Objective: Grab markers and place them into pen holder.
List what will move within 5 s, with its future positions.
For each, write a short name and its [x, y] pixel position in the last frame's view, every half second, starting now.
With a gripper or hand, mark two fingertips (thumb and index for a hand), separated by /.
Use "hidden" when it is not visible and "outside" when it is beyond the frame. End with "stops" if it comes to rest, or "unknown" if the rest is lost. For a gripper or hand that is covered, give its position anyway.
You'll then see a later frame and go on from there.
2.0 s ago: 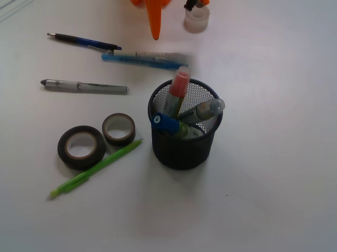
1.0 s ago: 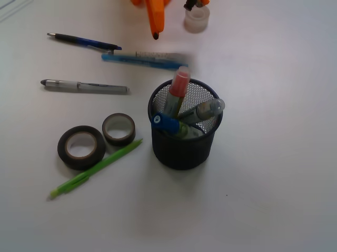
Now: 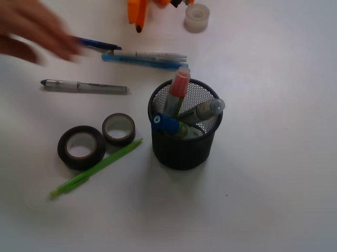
black mesh pen holder: [184, 124] [155, 103] [178, 133] [184, 142] [186, 145] stops
red marker: [174, 102] hidden [116, 79] [124, 75] [99, 79] [90, 82] [92, 80] [94, 76] [102, 68] [111, 66] [98, 104]
black marker: [192, 117] [157, 84] hidden [148, 65] [139, 68] [132, 64] [134, 62] [134, 62] [134, 62] [138, 57] [157, 29]
blue marker: [179, 129] [170, 74] [194, 50] [205, 30] [209, 24] stops
silver pen: [85, 86] [85, 86] [73, 87] [73, 88] [72, 89] [70, 91] [71, 88] [71, 89] [71, 89] [68, 91] [54, 102]
dark blue pen with black grip: [85, 42] [85, 42] [85, 36] [81, 35] stops
light blue pen: [145, 62] [145, 62] [135, 29] [133, 23] [132, 21] [131, 22] [131, 22] [131, 22] [131, 22] [131, 21] [128, 19]
white pen: [148, 55] [148, 55] [135, 26] hidden hidden hidden hidden hidden hidden [126, 18] [124, 17]
clear tape roll: [197, 18] [197, 18] [197, 17] [198, 13] [199, 12] stops
orange robot gripper: [132, 23]/[139, 31] [127, 11]/[138, 20] [123, 14]/[137, 24] [115, 46]/[135, 38] [110, 70]/[136, 53] [102, 71]/[134, 55] [98, 91]/[124, 70] [98, 93]/[119, 76] [109, 87]/[118, 77] [134, 60]/[143, 55] [162, 41]/[168, 42]
hand on the left: [40, 62]/[74, 59] [147, 61]/[153, 58] [128, 105]/[155, 96] [114, 87]/[150, 84] [90, 75]/[117, 64] outside outside outside outside outside outside

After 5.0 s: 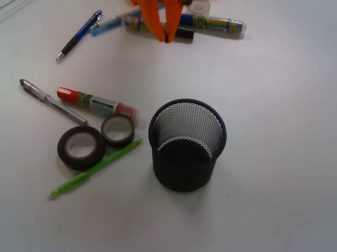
red marker: [98, 104] [100, 103] [96, 110] [95, 111] [94, 104] [98, 94] [119, 72] [165, 35] [203, 76] [213, 111] [204, 134]
silver pen: [54, 102] [54, 102] [47, 107] [43, 110] stops
orange robot gripper: [162, 41]/[168, 42] [91, 81]/[112, 68] [108, 102]/[123, 87] [103, 100]/[119, 85] [100, 118]/[122, 97] [110, 108]/[121, 95] [124, 85]/[140, 71] [157, 37]/[187, 20] [192, 78]/[225, 57] [171, 79]/[217, 67] [114, 42]/[179, 50]

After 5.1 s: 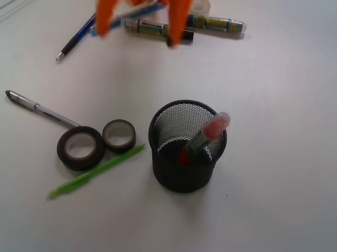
red marker: [203, 139] [199, 152] stops
black marker: [157, 29] [157, 29] [157, 29] [157, 29] [157, 29] [160, 25] [165, 14] [172, 14] [168, 29] [158, 25] [153, 29]
light blue pen: [128, 19] [128, 19] [128, 19] [128, 19] [128, 19] [128, 19] [128, 19] [141, 30] [145, 42] [121, 43] [121, 43]
orange robot gripper: [102, 35]/[172, 46] [118, 25]/[172, 25] [115, 16]/[157, 14] [139, 21]/[170, 13] [155, 30]/[180, 17] [162, 38]/[182, 26] [174, 36]/[181, 31] [190, 27]/[196, 25] [206, 13]/[215, 12] [170, 32]/[196, 27] [137, 29]/[170, 22]

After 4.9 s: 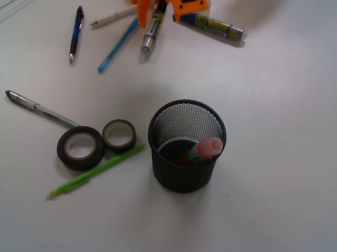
red marker: [199, 152] [199, 152] [199, 152] [199, 152] [199, 152] [199, 152] [199, 152] [199, 152] [199, 152] [200, 153] [202, 145]
black marker: [155, 26] [133, 55] [109, 87] [105, 88] [100, 87] [97, 84] [98, 80] [116, 39] [169, 60] [199, 98] [190, 131]
blue marker: [213, 25] [212, 26] [208, 35] [201, 52] [201, 52] [201, 52] [201, 52] [201, 52] hidden hidden hidden
light blue pen: [121, 43] [119, 43] [117, 42] [117, 41] [117, 41] [113, 43] [107, 37] stops
orange robot gripper: [143, 27]/[175, 20] [121, 37]/[153, 30] [102, 55]/[133, 47] [74, 80]/[109, 74] [85, 103]/[112, 98] [83, 103]/[100, 99] [88, 100]/[102, 98] [115, 73]/[126, 74] [170, 105]/[184, 106] [200, 151]/[215, 150] [140, 81]/[187, 83]
hand on the right: outside [182, 10]/[179, 23] [187, 15]/[192, 34] outside outside outside outside outside outside outside outside

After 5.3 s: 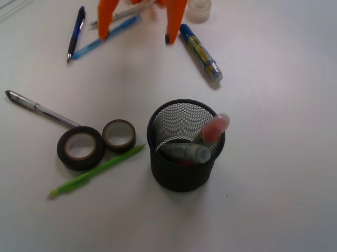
blue marker: [201, 52] [201, 52] [201, 52] [201, 52] [200, 52] [200, 52] [203, 50] [210, 45] [199, 22] [189, 20] [193, 72]
orange robot gripper: [104, 38]/[170, 43] [128, 44]/[183, 44] [153, 51]/[197, 45] [177, 57]/[211, 46] [187, 65]/[217, 55] [197, 74]/[223, 63] [206, 74]/[223, 65] [217, 66]/[231, 56] [204, 32]/[219, 27] outside [188, 75]/[209, 70]

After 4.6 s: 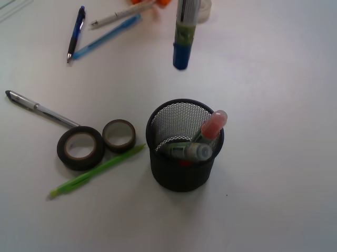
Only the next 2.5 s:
red marker: [203, 139] [204, 142] [187, 130] [181, 128] stops
blue marker: [187, 21] [195, 85] [168, 138] [171, 140] stops
orange robot gripper: outside [188, 75]/[209, 70] [144, 63]/[217, 70] [163, 3]/[170, 7] [156, 21]/[159, 26] [152, 33]/[152, 37]

